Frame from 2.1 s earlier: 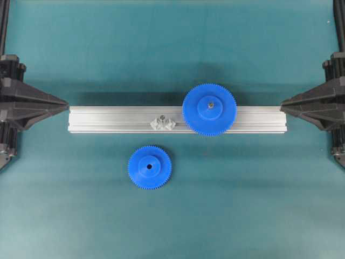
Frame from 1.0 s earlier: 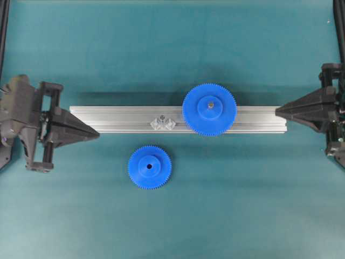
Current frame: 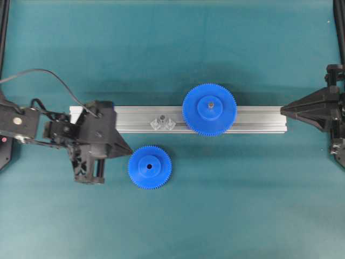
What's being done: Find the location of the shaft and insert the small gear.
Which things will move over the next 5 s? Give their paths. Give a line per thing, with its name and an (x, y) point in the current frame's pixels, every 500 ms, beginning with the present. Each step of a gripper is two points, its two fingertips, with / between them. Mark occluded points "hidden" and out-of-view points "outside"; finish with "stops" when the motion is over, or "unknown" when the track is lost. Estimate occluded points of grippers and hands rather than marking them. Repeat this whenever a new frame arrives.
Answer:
robot's left gripper: (128, 151)/(128, 153) (141, 159)/(141, 161) (148, 160)/(148, 162) (153, 161)/(152, 163) (151, 162)/(150, 164) (150, 162)/(150, 164) (150, 162)/(150, 165) (153, 146)/(150, 181) (155, 146)/(151, 181) stops

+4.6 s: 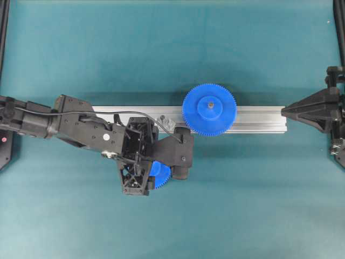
small blue gear: (150, 167) (150, 167) (150, 167) (150, 167) (150, 167) (149, 166) (150, 164) (154, 156) (157, 145) (160, 134) (162, 128)
robot's left gripper: (155, 147)/(152, 182) (155, 148)/(152, 182) (155, 149)/(152, 183) (155, 149)/(152, 182) (152, 155)/(150, 179) (153, 155)/(150, 179) (151, 151)/(147, 175) (160, 144)/(153, 170) (162, 123)/(157, 151) (169, 111)/(164, 139) (167, 112)/(162, 140)

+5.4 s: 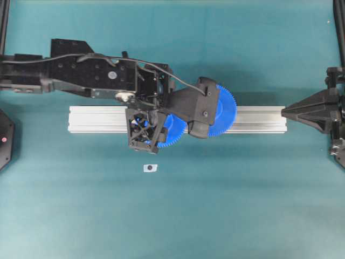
small blue gear: (163, 124) (165, 118) stops
robot's left gripper: (168, 108)/(162, 135) (170, 103)/(164, 129) (173, 105)/(168, 130) (170, 107)/(165, 132) (169, 104)/(164, 129) (165, 103)/(160, 127) (164, 100)/(159, 125) (164, 100)/(160, 124) (165, 100)/(161, 124) stops

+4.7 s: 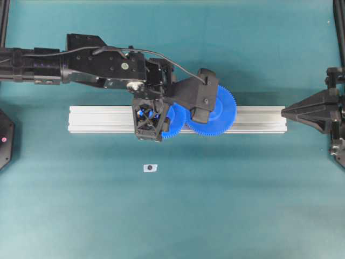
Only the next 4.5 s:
robot's left gripper: (167, 100)/(163, 124) (166, 100)/(162, 124) (167, 100)/(163, 125) (170, 96)/(165, 127) (170, 97)/(164, 128) (170, 96)/(164, 128) (169, 95)/(163, 128) (167, 92)/(162, 125) (167, 92)/(162, 125) unknown

